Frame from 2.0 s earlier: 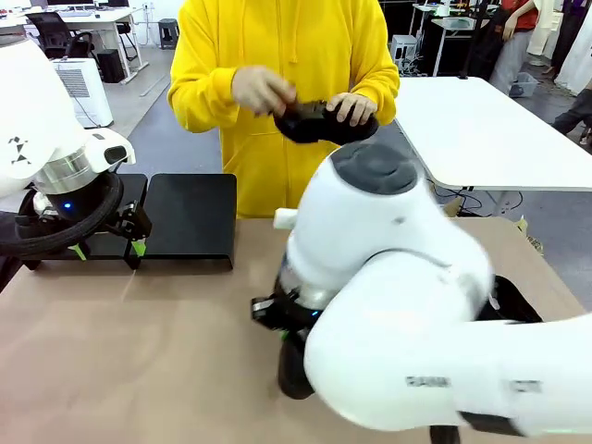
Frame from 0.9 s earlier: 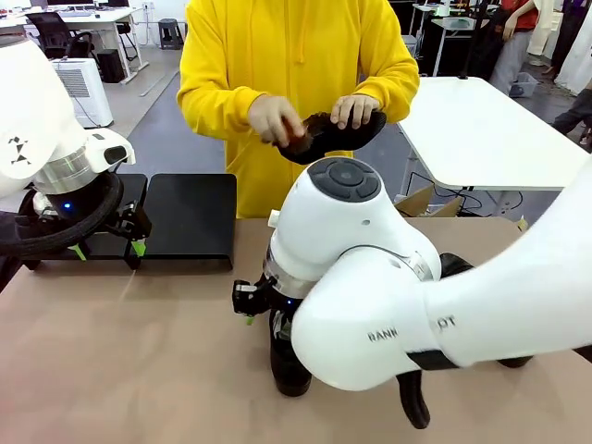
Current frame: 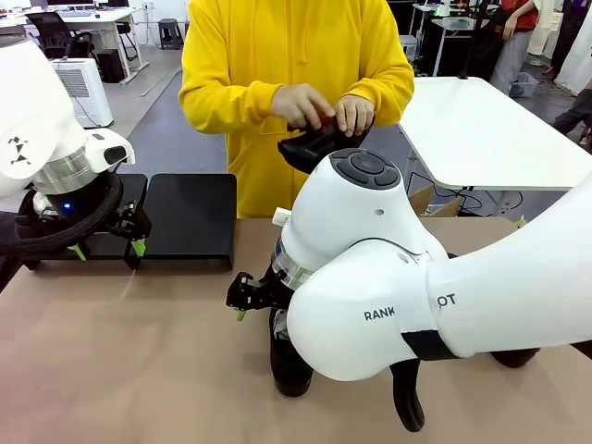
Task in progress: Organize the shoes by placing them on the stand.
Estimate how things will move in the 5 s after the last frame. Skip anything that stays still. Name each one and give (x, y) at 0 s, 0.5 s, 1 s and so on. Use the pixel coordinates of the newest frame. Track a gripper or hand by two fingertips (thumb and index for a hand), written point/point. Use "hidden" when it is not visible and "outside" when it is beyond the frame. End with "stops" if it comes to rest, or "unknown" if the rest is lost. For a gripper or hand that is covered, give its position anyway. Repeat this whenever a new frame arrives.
black leather shoe: (294, 331) (294, 331) (294, 331) (294, 331) (294, 331) (294, 331) (294, 331) (287, 327) (247, 290) (164, 219) (114, 190)
black leather shoe: (326, 144) (325, 145) (324, 145) (322, 144) (321, 144) (319, 120) (340, 116) (350, 106) (355, 101) (359, 101) (369, 100)
reddish-brown shoe brush: (313, 123) (312, 127) (312, 122) (311, 122) (308, 130) (291, 132) (317, 105) (322, 96) (327, 88) (325, 88) (320, 92)
hand on the left: (322, 109)/(333, 115) (325, 114)/(337, 123) (322, 109)/(334, 117) (320, 109)/(330, 117) (316, 117)/(327, 126) (297, 118)/(296, 142) (327, 91)/(324, 109) (333, 76)/(330, 92) (339, 65)/(335, 83) (340, 65)/(335, 85) (336, 72)/(332, 89)
hand on the right: (343, 115)/(342, 130) (339, 117)/(339, 131) (341, 115)/(343, 130) (341, 115)/(343, 130) (339, 115)/(339, 130) (339, 104)/(342, 127) (356, 101)/(351, 136) (363, 104)/(342, 133) (366, 105)/(334, 128) (366, 104)/(334, 121) (369, 103)/(342, 115)
robot's left gripper: (138, 252)/(87, 254) (138, 252)/(87, 254) (200, 282)/(150, 286) (255, 304)/(203, 315) (283, 326)/(232, 332) (290, 348)/(244, 350) (282, 354)/(261, 355) (272, 355)/(270, 355) (233, 313)/(231, 313) (131, 241)/(129, 241) (83, 216)/(81, 216)
robot's right gripper: (291, 327)/(240, 315) (292, 325)/(241, 313) (368, 265)/(316, 251) (415, 260)/(365, 242) (404, 260)/(353, 243) stops

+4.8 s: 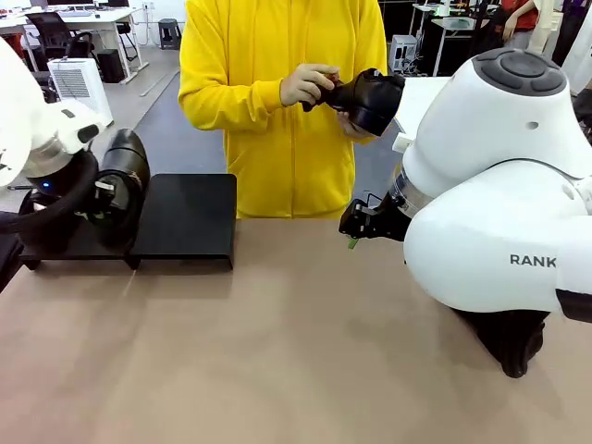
black leather shoe: (120, 189) (104, 193) (99, 196) (101, 198) (102, 200) stops
black leather shoe: (367, 101) (372, 100) (374, 100) (364, 94) (359, 92) (362, 98) (367, 103) (374, 109) (382, 114) (378, 111) (380, 104)
reddish-brown shoe brush: (320, 92) (319, 92) (317, 90) (317, 84) (319, 82) (323, 85) (326, 90) (328, 101) (330, 112) (335, 103) (329, 105)
hand on the left: (338, 70)/(333, 87) (334, 74)/(330, 91) (330, 74)/(325, 91) (328, 69)/(323, 88) (332, 67)/(327, 86) (339, 67)/(331, 86) (344, 72)/(335, 90) (347, 84)/(338, 102) (349, 97)/(341, 113) (354, 87)/(347, 102) (346, 90)/(340, 108)
hand on the right: (368, 104)/(339, 115) (369, 103)/(345, 115) (367, 103)/(344, 114) (359, 97)/(335, 102) (359, 96)/(337, 103) (368, 101)/(347, 119) (371, 103)/(357, 131) (367, 101)/(368, 136) (363, 98)/(378, 141) (372, 104)/(371, 138) (380, 106)/(370, 133)
robot's left gripper: (98, 218)/(95, 218) (73, 215)/(71, 215) (75, 221)/(73, 221) (79, 220)/(77, 220) (79, 223)/(73, 223) (89, 217)/(64, 216) (87, 204)/(60, 203) (87, 207)/(60, 205) (87, 206)/(61, 205) (71, 171)/(41, 169) (165, 207)/(138, 206)

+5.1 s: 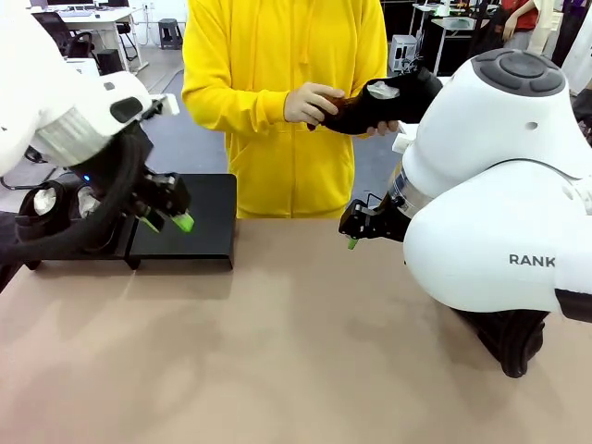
black leather shoe: (489, 309) (489, 309) (489, 309) (489, 309) (489, 309) (489, 309) (489, 309) (490, 309) (494, 306) (479, 297) (430, 251)
black leather shoe: (381, 103) (377, 99) (380, 80) (386, 87) (374, 95) (359, 101) (359, 111) (357, 114) (366, 112) (352, 109) (331, 110)
reddish-brown shoe brush: (327, 108) (335, 92) (329, 90) (321, 91) (320, 92) (325, 83) (333, 89) (334, 93) (318, 111) (314, 101) (250, 124)
hand on the left: (343, 93)/(337, 112) (348, 80)/(343, 99) (343, 86)/(340, 102) (332, 87)/(329, 102) (333, 79)/(327, 96) (345, 62)/(337, 78) (353, 65)/(346, 82) (353, 69)/(346, 87) (333, 97)/(328, 113) (325, 99)/(322, 114) (253, 113)/(255, 133)
hand on the right: (381, 106)/(371, 132) (369, 100)/(348, 112) (384, 100)/(356, 92) (390, 105)/(359, 105) (377, 105)/(352, 114) (368, 105)/(346, 125) (372, 105)/(357, 133) (373, 105)/(359, 136) (371, 109)/(356, 139) (350, 115)/(329, 129) (339, 117)/(317, 132)
robot's left gripper: (182, 220)/(156, 220) (190, 279)/(165, 283) stops
robot's right gripper: (405, 260)/(353, 243) (404, 260)/(353, 243) (424, 255)/(372, 243) (513, 258)/(463, 259) (568, 281)/(523, 287) (556, 293)/(516, 303) (546, 300)/(507, 311) (535, 317)/(507, 323) (525, 321)/(516, 323) (509, 315)/(507, 315) (464, 261)/(461, 260)

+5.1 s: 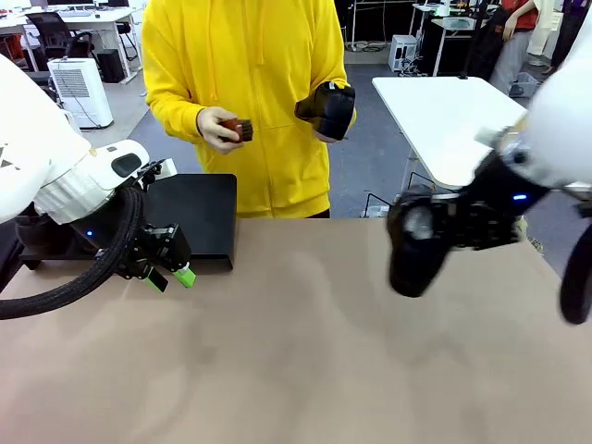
black leather shoe: (418, 240) (300, 275) (302, 297) (301, 318) (302, 333) stops
black leather shoe: (327, 110) (326, 113) (390, 166) (480, 231) (516, 270) (522, 280) (528, 290) (529, 292) (529, 292) hidden hidden
reddish-brown shoe brush: (234, 130) (242, 140) (271, 148) (292, 153) (294, 156) (291, 158) (288, 161) (272, 158) (258, 155) (265, 153) (270, 152)
hand on the left: (236, 117)/(239, 138) (244, 128)/(248, 148) (275, 136)/(278, 157) (297, 143)/(297, 164) (299, 147)/(298, 168) (296, 149)/(295, 171) (292, 151)/(292, 173) (276, 149)/(277, 171) (261, 146)/(264, 168) (268, 144)/(270, 166) (273, 143)/(275, 165)
hand on the right: (337, 117)/(315, 133) (333, 118)/(313, 135) (386, 140)/(411, 159) (470, 206)/(498, 216) (492, 238)/(519, 251) (442, 216)/(460, 228) (392, 194)/(401, 204) (358, 192)/(364, 203) (336, 196)/(341, 207) (343, 207)/(349, 214) (346, 212)/(353, 218)
robot's left gripper: (189, 282)/(164, 286) (190, 282)/(165, 286) (189, 282)/(165, 286) (189, 282)/(165, 286) (189, 282)/(165, 286) (189, 282)/(164, 286) (189, 282)/(164, 286) (189, 282)/(164, 286) (189, 282)/(164, 286) (226, 301)/(199, 305) (272, 328)/(242, 333)
robot's right gripper: (441, 256)/(438, 255) (319, 302)/(316, 302) (324, 323)/(322, 322) (321, 340)/(318, 340) (322, 342)/(310, 341) (339, 322)/(302, 316) (352, 319)/(300, 312) (352, 320)/(300, 313) (360, 311)/(308, 303) (447, 277)/(390, 262) (459, 283)/(403, 265)

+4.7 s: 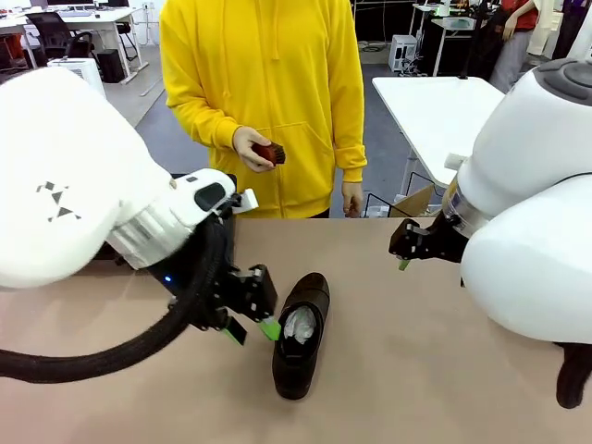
black leather shoe: (301, 336) (301, 336) (301, 336) (301, 336) (301, 336) (301, 336) (300, 335) (286, 313) (213, 250) (164, 209) (146, 194)
reddish-brown shoe brush: (267, 153) (271, 152) (275, 152) (277, 152) (277, 153) (277, 153) (278, 154) hidden (278, 155) stops
hand on the left: (270, 143)/(273, 165) (274, 143)/(276, 165) (279, 143)/(279, 165) (281, 143)/(280, 166) (281, 143)/(281, 166) stops
robot's left gripper: (268, 327)/(238, 332) (270, 326)/(240, 331) (332, 352)/(299, 353) (337, 340)/(307, 338) (338, 334)/(309, 331) (334, 342)/(316, 340) (322, 344)/(320, 344) (313, 326)/(311, 326) (228, 250)/(226, 250) (169, 216)/(168, 217) (156, 198)/(155, 198)

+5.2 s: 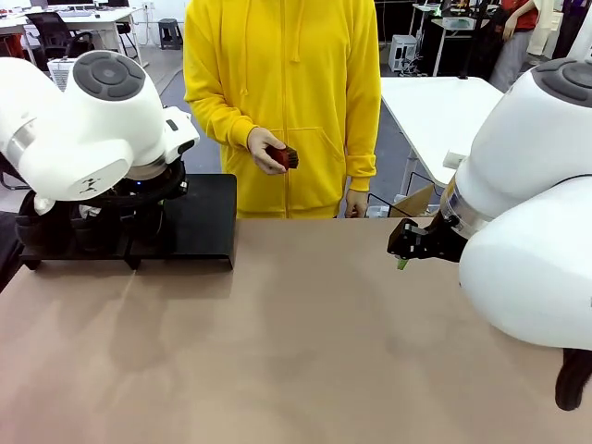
black leather shoe: (145, 192) (147, 196) (150, 200) (153, 205) stops
robot's left gripper: (159, 199)/(157, 199) (159, 202)/(157, 202) (160, 207)/(159, 207) (170, 207)/(156, 204) (177, 190)/(152, 187) (177, 194)/(151, 191) (178, 192)/(152, 189) (211, 193)/(185, 191) (236, 234)/(206, 235) (240, 283)/(210, 286) (232, 294)/(202, 298)
robot's right gripper: (459, 281)/(403, 264) (459, 281)/(403, 264) (459, 281)/(403, 264) (459, 281)/(403, 264) (459, 281)/(403, 264) (459, 281)/(403, 264) (459, 281)/(403, 264) (459, 281)/(403, 264) (459, 281)/(403, 264) (459, 281)/(403, 264) (492, 285)/(433, 277)

